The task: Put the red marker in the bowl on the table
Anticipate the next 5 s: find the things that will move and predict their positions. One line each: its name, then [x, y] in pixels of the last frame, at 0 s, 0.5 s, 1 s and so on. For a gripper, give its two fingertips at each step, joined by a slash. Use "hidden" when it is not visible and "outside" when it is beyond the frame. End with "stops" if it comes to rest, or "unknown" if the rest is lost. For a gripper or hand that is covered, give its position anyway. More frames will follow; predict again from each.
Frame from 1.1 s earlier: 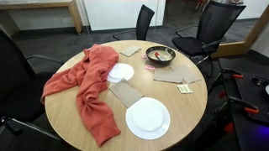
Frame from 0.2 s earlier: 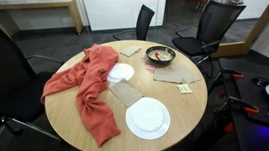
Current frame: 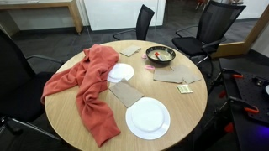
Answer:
gripper: outside outside [190, 2]/[178, 4] [185, 16]/[171, 17] [185, 21]/[171, 22] [184, 23]/[170, 24] [178, 32]/[164, 34] [171, 41]/[158, 42] [167, 45]/[154, 47] [167, 49]/[155, 51] [167, 52]/[155, 55]

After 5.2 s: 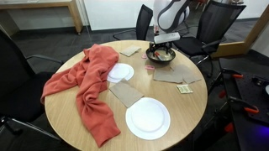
red-capped marker: [160, 57] [160, 57] [160, 53] [160, 46] [163, 46] [167, 58] [162, 70] [152, 75] [147, 80] [145, 83] [145, 83]
gripper: [167, 54]/[155, 56] [164, 57]/[158, 58] [162, 55]/[159, 55] [162, 47]/[158, 47] [163, 44]/[160, 45] [167, 56]/[163, 57] [161, 68]/[157, 69] [152, 74]/[148, 75] [148, 78]/[144, 79] [148, 77]/[139, 79] [150, 71]/[135, 74]

